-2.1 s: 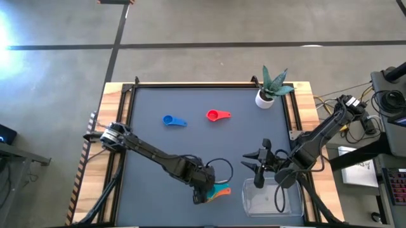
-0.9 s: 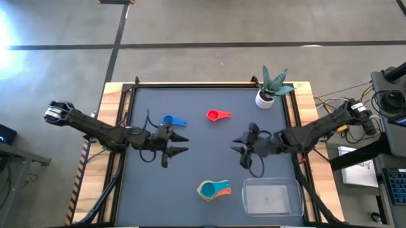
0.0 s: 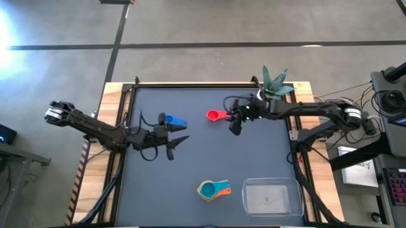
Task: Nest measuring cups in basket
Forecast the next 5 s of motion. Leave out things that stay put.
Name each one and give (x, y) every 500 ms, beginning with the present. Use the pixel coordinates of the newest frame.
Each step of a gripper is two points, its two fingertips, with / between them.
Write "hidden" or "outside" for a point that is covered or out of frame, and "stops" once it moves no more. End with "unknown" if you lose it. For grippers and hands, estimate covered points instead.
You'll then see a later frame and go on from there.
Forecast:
red measuring cup: (218, 115) (218, 115) (218, 115) (216, 117) (213, 126) (213, 155) (211, 174) (211, 180) (213, 183) (213, 185) (213, 187)
robot's left gripper: (187, 128)/(189, 135) (185, 124)/(186, 130) (182, 125)/(183, 131) stops
robot's right gripper: (224, 117)/(226, 113) (218, 120)/(219, 113) (218, 119)/(219, 110) (218, 118)/(218, 113) (215, 132)/(215, 127) (217, 165)/(216, 159) (216, 179)/(215, 172) (217, 187)/(216, 181) (217, 188)/(216, 182) (219, 189)/(218, 183) (220, 191)/(218, 185)

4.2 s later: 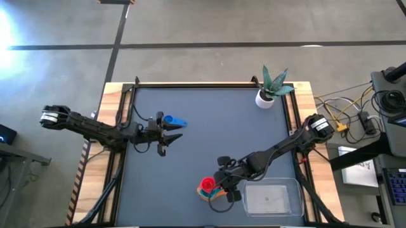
blue measuring cup: (174, 121) (174, 121) (174, 121) (174, 121) (174, 121) (174, 121) (175, 120) (183, 124) (194, 132) (205, 141) (205, 141)
robot's left gripper: (182, 128)/(182, 134) (182, 128)/(183, 134) (182, 128)/(183, 134) (183, 127)/(184, 133) (167, 113)/(170, 118) (166, 119)/(169, 124) (170, 121)/(172, 125) (173, 124)/(173, 124) (188, 136)/(188, 136) (197, 143)/(197, 143) (201, 145)/(201, 145)
robot's right gripper: (219, 187)/(217, 181) (219, 189)/(218, 183) (220, 192)/(218, 185) (223, 192)/(220, 181) (223, 186)/(221, 175) (228, 185)/(224, 174) (234, 174)/(231, 163) (234, 173)/(231, 162) (225, 156)/(226, 146) (217, 142)/(218, 133) (208, 147)/(210, 134)

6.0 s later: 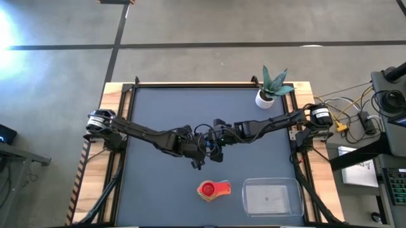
blue measuring cup: (205, 141) (205, 141) (211, 150) (215, 156) (214, 155) (214, 156) (213, 155) (211, 154) (212, 155) (215, 161) (212, 179)
robot's left gripper: (200, 146)/(200, 146) (196, 145)/(197, 147) (190, 140)/(191, 143) (192, 152)/(193, 155) (198, 155)/(198, 159) (198, 154)/(197, 157) (198, 155)/(197, 159) (198, 155)/(197, 159) (198, 155)/(197, 159) (184, 147)/(183, 149) (179, 140)/(179, 142)
robot's right gripper: (205, 144)/(206, 139) (205, 142)/(206, 137) (209, 143)/(209, 142) (217, 149)/(217, 149) (222, 158)/(221, 151) (218, 159)/(216, 148) (215, 156)/(214, 146) (215, 158)/(214, 149) (216, 155)/(215, 150) (219, 164)/(218, 159) (217, 186)/(216, 180)

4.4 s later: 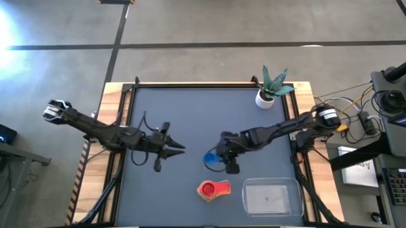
blue measuring cup: (215, 157) (213, 176) (212, 187) stops
robot's left gripper: (186, 149)/(185, 152) (179, 140)/(179, 142) (180, 141)/(180, 143) (181, 142)/(181, 144) stops
robot's right gripper: (219, 160)/(218, 155) (217, 183)/(216, 177) (217, 190)/(215, 184) (220, 191)/(218, 184) (221, 194)/(219, 182) (222, 198)/(219, 182) (221, 197)/(218, 181) (220, 197)/(218, 181) (222, 197)/(219, 183) (221, 192)/(220, 187) (221, 191)/(220, 186)

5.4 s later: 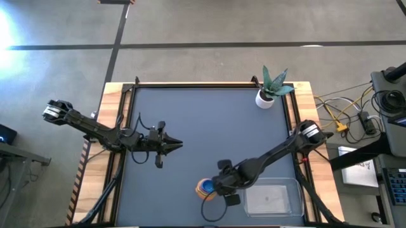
blue measuring cup: (213, 185) (212, 184) (211, 181) (211, 179) (210, 177) (210, 177) (210, 177) (210, 177) (211, 177) (213, 178) (215, 180)
teal measuring cup: (212, 187) (213, 187) (214, 187) (215, 187) (216, 187) (216, 187) (216, 187) (217, 187) (217, 187) (219, 188) (220, 190)
yellow measuring cup: (211, 188) (213, 189) (214, 189) (215, 189) (216, 189) (216, 189) (217, 189) (218, 189) (218, 189) (219, 190) (220, 192)
orange measuring cup: (211, 190) (213, 191) (214, 191) (216, 191) (217, 192) (217, 192) (218, 191) (218, 191) (219, 191) (220, 193) (221, 195)
robot's left gripper: (183, 143)/(183, 145) (183, 143)/(183, 145) (183, 143)/(183, 145) (183, 143)/(183, 145) (183, 143)/(183, 145) (190, 132)/(190, 134) (196, 151)/(196, 152) (201, 164)/(201, 168) (208, 178)/(206, 187) (211, 187)/(209, 195) (214, 190)/(212, 198)

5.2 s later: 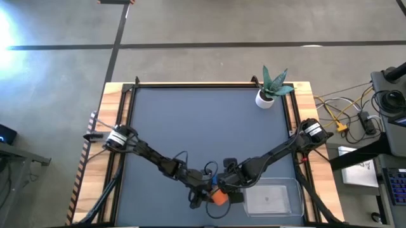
red measuring cup: (219, 189) (217, 184) (200, 163) (186, 154) (186, 158) stops
teal measuring cup: (220, 191) (218, 186) (200, 164) (187, 155) (186, 158) stops
yellow measuring cup: (221, 193) (218, 187) (200, 164) (186, 153) (185, 157) stops
orange measuring cup: (221, 196) (220, 190) (201, 167) (187, 157) (186, 160) stops
robot's left gripper: (216, 194)/(214, 199) (217, 197)/(216, 199) (197, 171)/(197, 173) (176, 160)/(176, 162) (178, 163)/(176, 168) (182, 160)/(180, 171) (184, 162)/(183, 173) (190, 161)/(189, 174) (194, 160)/(193, 173) stops
robot's right gripper: (226, 189)/(225, 182) (227, 187)/(226, 179) (229, 177)/(229, 169) (228, 173)/(227, 165) (228, 172)/(227, 164) (228, 172)/(227, 164) (229, 172)/(229, 165) (226, 174)/(226, 166) (221, 178)/(221, 170) (218, 181)/(218, 173) (210, 188)/(210, 181)

